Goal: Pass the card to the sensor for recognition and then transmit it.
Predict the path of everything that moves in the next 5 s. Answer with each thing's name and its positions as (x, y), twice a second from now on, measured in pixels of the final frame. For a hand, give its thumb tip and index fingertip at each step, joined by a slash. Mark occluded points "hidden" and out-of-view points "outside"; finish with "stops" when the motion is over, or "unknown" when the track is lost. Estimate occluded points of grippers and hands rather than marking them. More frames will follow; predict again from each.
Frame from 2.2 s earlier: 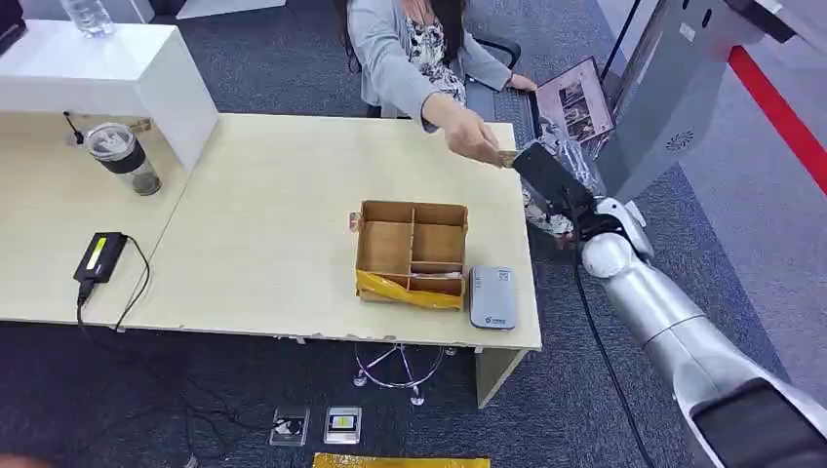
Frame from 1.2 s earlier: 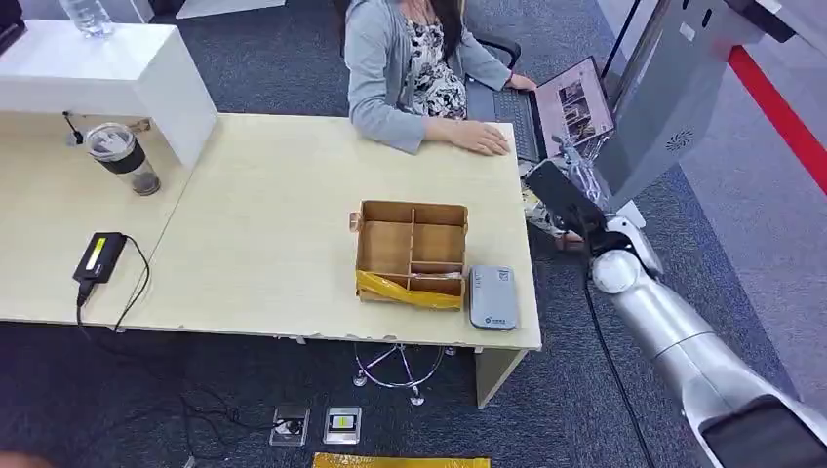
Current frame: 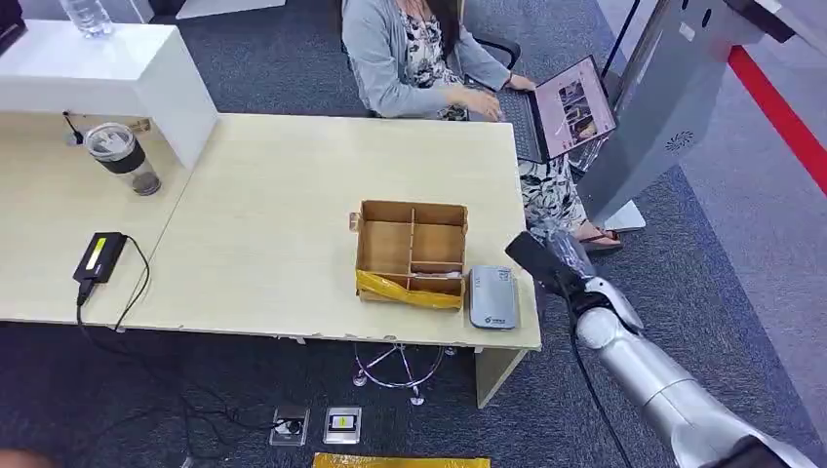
yellow printed card: (530, 266) (505, 287) (500, 288) (506, 283) (510, 281) (516, 271) (520, 215) (509, 109) (472, 96) (451, 106) (447, 113)
open laptop: (544, 115) (544, 115) (530, 112) (524, 109) (515, 101) (506, 93) stops
five-fingered robot hand: (531, 259)/(535, 251) (509, 274)/(508, 260) (503, 275)/(504, 262) (509, 272)/(513, 260) (514, 270)/(519, 259) (521, 261)/(526, 249) (523, 207)/(528, 195) (510, 109)/(514, 96) (471, 103)/(473, 87) (451, 113)/(453, 96) (446, 123)/(444, 98)
human hand on the left: (491, 101)/(500, 116) (478, 119)/(487, 127) (479, 116)/(490, 120) (474, 112)/(482, 118) (465, 106)/(472, 117) (463, 102)/(468, 118) (470, 103)/(473, 119) outside outside (453, 81)/(457, 94) (439, 103)/(441, 123)
human hand on the right: (525, 89)/(536, 88) (525, 89)/(536, 88) (521, 88)/(532, 88) (532, 81)/(544, 74) (534, 74)/(546, 65) (526, 74)/(540, 66) (522, 78)/(536, 71) (514, 80)/(529, 75) outside (514, 83)/(527, 76) (512, 83)/(526, 76)

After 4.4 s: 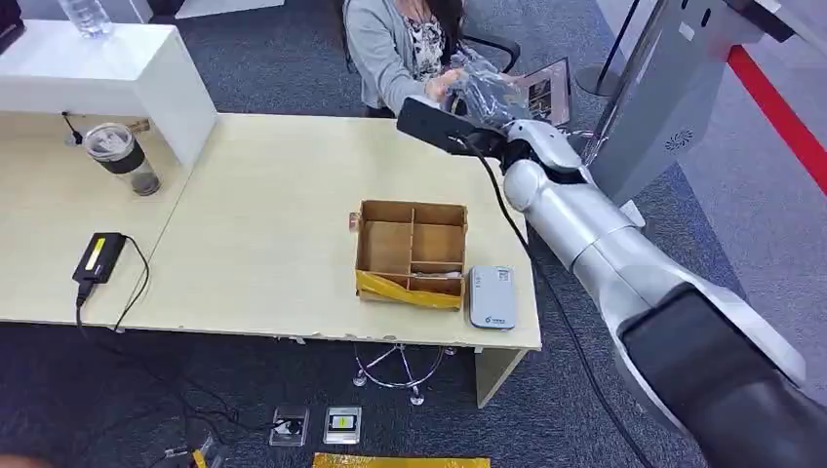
yellow printed card: (452, 103) (447, 113) (446, 122) (447, 160) stops
five-fingered robot hand: (452, 111)/(454, 94) (447, 120)/(448, 100) (450, 131)/(444, 93) (486, 133)/(492, 85) (546, 149)/(563, 91) (558, 189)/(585, 106) (529, 225)/(555, 149) (521, 200)/(548, 136) (540, 176)/(566, 134) (518, 215)/(553, 169) (476, 262)/(505, 199)
human hand on the left: (457, 72)/(463, 84) (439, 104)/(442, 124) (447, 98)/(450, 121) (492, 100)/(496, 120) (529, 124)/(529, 140) (527, 133)/(527, 143) stops

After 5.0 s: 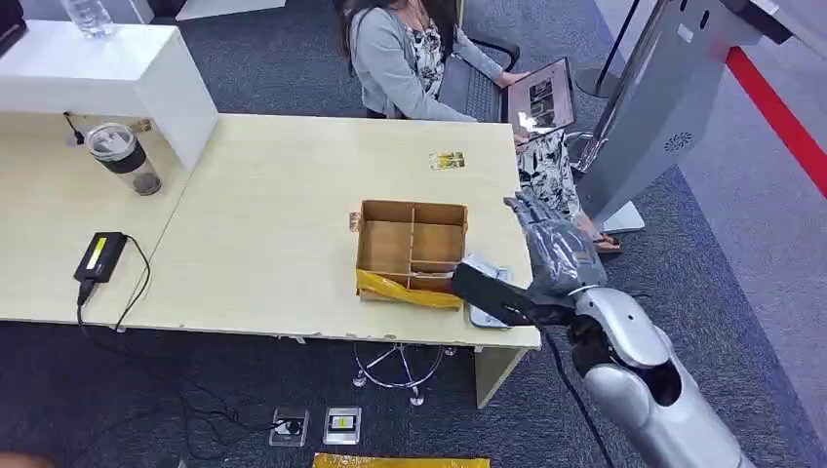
five-fingered robot hand: (476, 262)/(505, 199) (454, 264)/(483, 194) (436, 269)/(464, 201) (428, 284)/(453, 223) (431, 279)/(456, 218) (434, 277)/(459, 217) (437, 278)/(461, 221) (437, 278)/(460, 220) (434, 279)/(458, 223) (435, 279)/(459, 222) (442, 277)/(467, 221)

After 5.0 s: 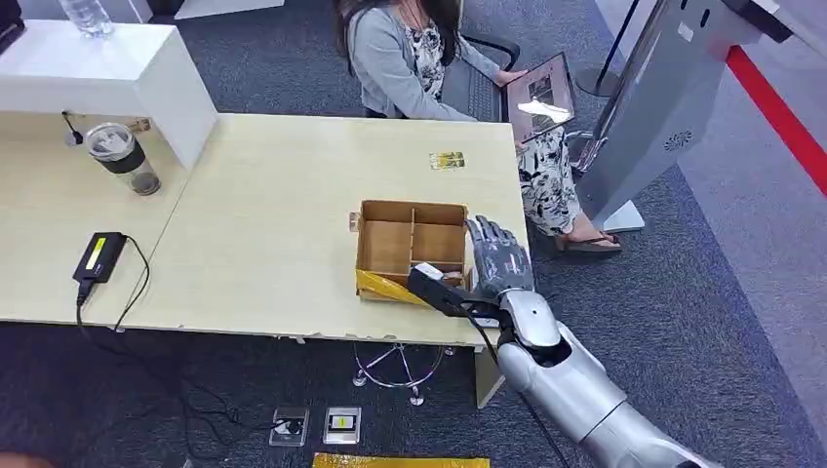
five-fingered robot hand: (442, 277)/(467, 221) (442, 278)/(465, 228) (439, 281)/(463, 230) (434, 281)/(456, 230) (428, 283)/(447, 230) (423, 286)/(435, 231) (421, 286)/(433, 234) (419, 287)/(431, 236) (417, 287)/(428, 235) stops

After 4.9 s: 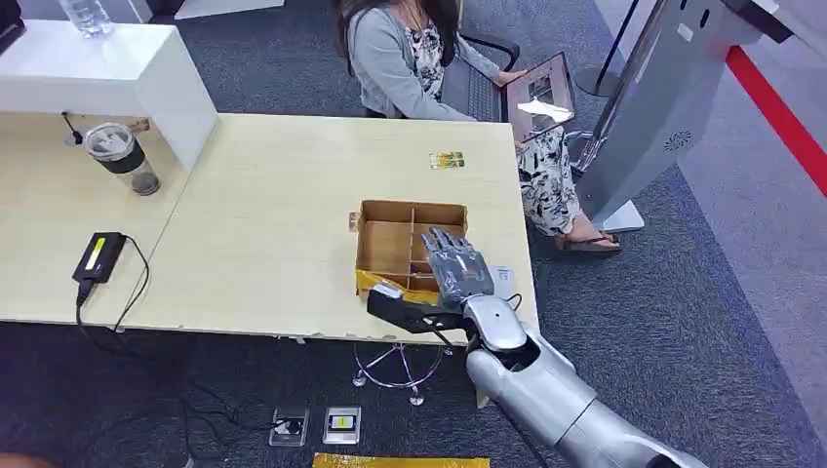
plain beige card: (437, 275) (437, 275) (437, 275) (437, 275) (434, 273) (430, 233) (420, 171) (397, 138) (380, 141) (380, 138) hidden
five-fingered robot hand: (412, 287)/(421, 235) (413, 287)/(421, 235) (418, 286)/(423, 235) (426, 282)/(427, 253) (429, 279)/(423, 263) (431, 235)/(426, 220) (426, 169)/(424, 149) (405, 137)/(400, 114) (382, 146)/(378, 110) (383, 148)/(389, 91) (403, 131)/(416, 69)
human hand on the left: (522, 142)/(522, 151) (522, 142)/(522, 151) (522, 142)/(522, 151) (522, 142)/(522, 151) (522, 142)/(522, 151) (522, 141)/(522, 150) (512, 111)/(520, 122) (452, 95)/(464, 113) (384, 134)/(387, 158) (386, 140)/(393, 162) (394, 160)/(402, 176)

